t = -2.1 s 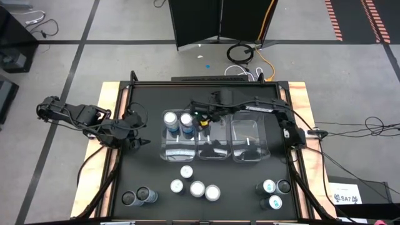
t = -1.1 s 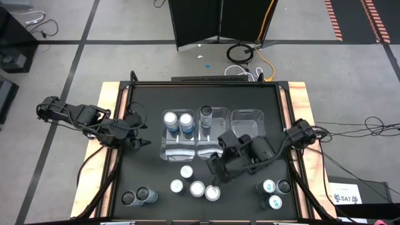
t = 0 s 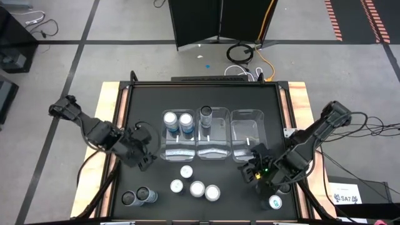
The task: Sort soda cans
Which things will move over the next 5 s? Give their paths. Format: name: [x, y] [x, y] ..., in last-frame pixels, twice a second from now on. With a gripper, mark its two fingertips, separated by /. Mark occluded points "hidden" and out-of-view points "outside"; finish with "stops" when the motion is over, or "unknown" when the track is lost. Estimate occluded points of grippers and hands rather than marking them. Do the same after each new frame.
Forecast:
silver can with black top: [147, 194] [147, 194] [147, 194] [147, 194] [147, 194] [146, 194] [144, 190] [156, 178] [176, 143] [198, 127] [207, 126]
robot's left gripper: [149, 144]/[157, 158] [142, 161]/[150, 176] [145, 177]/[152, 192] [143, 184]/[150, 199] [141, 184]/[148, 200] [141, 187]/[147, 198] [138, 179]/[144, 191] [150, 165]/[155, 178] [172, 128]/[175, 141] [196, 119]/[197, 131] [206, 120]/[206, 132]
robot's right gripper: [239, 167]/[249, 161] [238, 173]/[246, 165] [237, 175]/[244, 166] [237, 175]/[244, 166] [237, 176]/[244, 166] [237, 176]/[244, 166] [237, 176]/[244, 166] [236, 175]/[243, 165] [234, 169]/[242, 162] [232, 168]/[241, 164] [229, 171]/[238, 168]

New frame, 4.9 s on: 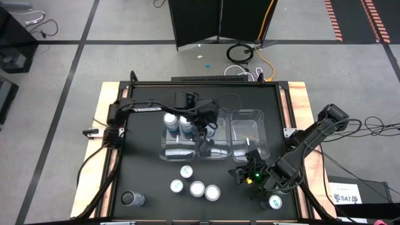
robot's left gripper: [205, 119]/[205, 131] [204, 121]/[204, 132] [203, 121]/[203, 132] [203, 121]/[203, 132] [203, 120]/[203, 133] [201, 120]/[202, 133] [199, 115]/[200, 129] [178, 116]/[178, 131] [177, 137]/[176, 152] [159, 133]/[159, 146] [151, 127]/[150, 141]
robot's right gripper: [229, 171]/[238, 168] [229, 171]/[238, 168] [229, 171]/[238, 168] [228, 173]/[237, 169] [227, 173]/[236, 169] [227, 174]/[236, 170] [227, 173]/[236, 169] [227, 163]/[235, 159] [233, 157]/[243, 150] [250, 175]/[262, 168] [259, 187]/[271, 178]

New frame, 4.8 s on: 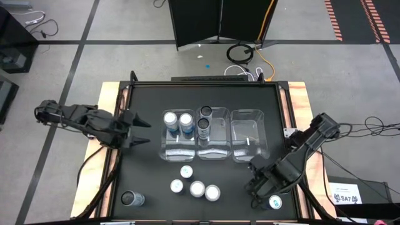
dark blue slim can: hidden [266, 187] [266, 187] [266, 187] [257, 185] [250, 169] [248, 137] [248, 120] [252, 121] stops
robot's right gripper: [256, 185]/[268, 176] [260, 187]/[272, 178] [263, 192]/[272, 182] [266, 193]/[273, 185] [261, 192]/[268, 185] [248, 176]/[254, 169] [254, 138]/[263, 134] [251, 121]/[261, 118] [254, 125]/[262, 122] [252, 123]/[261, 120] [251, 122]/[260, 119]

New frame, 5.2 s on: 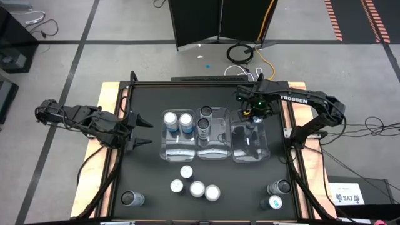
robot's right gripper: [252, 122]/[261, 120] [252, 122]/[263, 120] [254, 123]/[267, 119] [252, 119]/[264, 120] [250, 150]/[262, 149] [263, 176]/[278, 176] [258, 206]/[274, 205] outside/[285, 224] [275, 217]/[290, 213] [269, 210]/[284, 206] [265, 202]/[279, 198]

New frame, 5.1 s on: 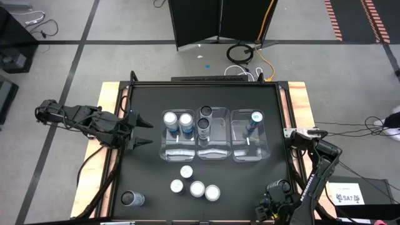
dark blue slim can: [271, 202] [271, 202] [262, 204] [246, 189] [238, 154] [238, 130] [240, 124] stops
robot's right gripper: [265, 203]/[279, 198] [269, 203]/[279, 200] [259, 205]/[269, 202] [245, 188]/[254, 183] [234, 149]/[244, 144] [236, 124]/[246, 121] [239, 123]/[249, 121] [239, 119]/[248, 118] [237, 118]/[247, 118] [237, 119]/[247, 118] [234, 119]/[245, 118]

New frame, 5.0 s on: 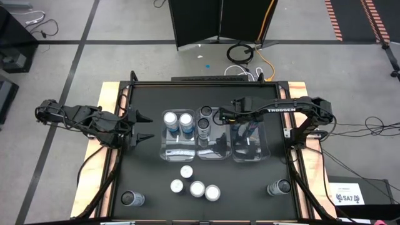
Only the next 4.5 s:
robot's left gripper: [153, 122]/[154, 136] [153, 122]/[154, 136] [153, 122]/[154, 136] [153, 121]/[155, 134] [158, 129]/[163, 140] [146, 146]/[154, 155] [155, 146]/[162, 155] [154, 144]/[164, 156] [154, 152]/[163, 164] [134, 176]/[145, 186]
robot's right gripper: [234, 119]/[245, 118] [234, 120]/[246, 118] [235, 121]/[247, 120] [232, 137]/[244, 135] [241, 165]/[252, 160] [249, 173]/[259, 167] [247, 171]/[257, 165] [246, 172]/[256, 166] [244, 171]/[254, 165] [240, 176]/[250, 170]

